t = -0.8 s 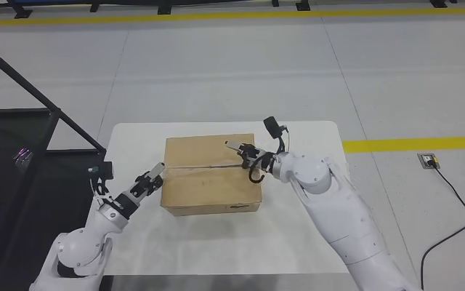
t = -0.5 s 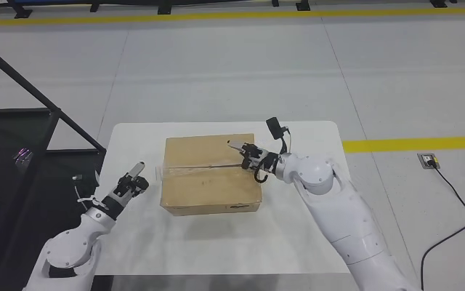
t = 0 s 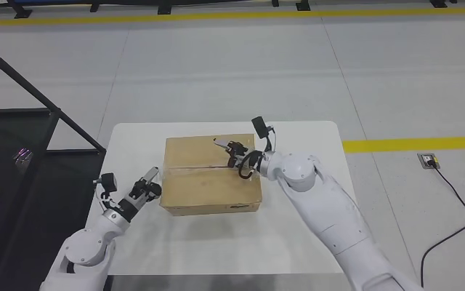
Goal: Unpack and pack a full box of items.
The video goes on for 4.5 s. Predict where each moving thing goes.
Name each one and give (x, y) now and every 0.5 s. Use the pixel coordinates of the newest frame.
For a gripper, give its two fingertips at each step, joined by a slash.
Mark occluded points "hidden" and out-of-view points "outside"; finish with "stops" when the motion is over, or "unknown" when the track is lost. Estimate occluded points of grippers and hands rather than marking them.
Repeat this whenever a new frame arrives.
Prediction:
robot's left gripper: (157, 186)/(155, 168) (167, 186)/(164, 169) (133, 191)/(120, 174) (116, 199)/(98, 182) (112, 201)/(92, 183) (113, 199)/(94, 182) (116, 198)/(99, 180) (119, 196)/(103, 179) (120, 195)/(102, 178) (115, 195)/(96, 179)
robot's right gripper: (214, 138)/(231, 160) (196, 141)/(213, 162) (175, 147)/(194, 168) (149, 155)/(171, 175) (138, 162)/(163, 177) (162, 154)/(182, 170) (181, 147)/(195, 163) (198, 151)/(214, 167) (224, 143)/(237, 165) (239, 134)/(247, 159)

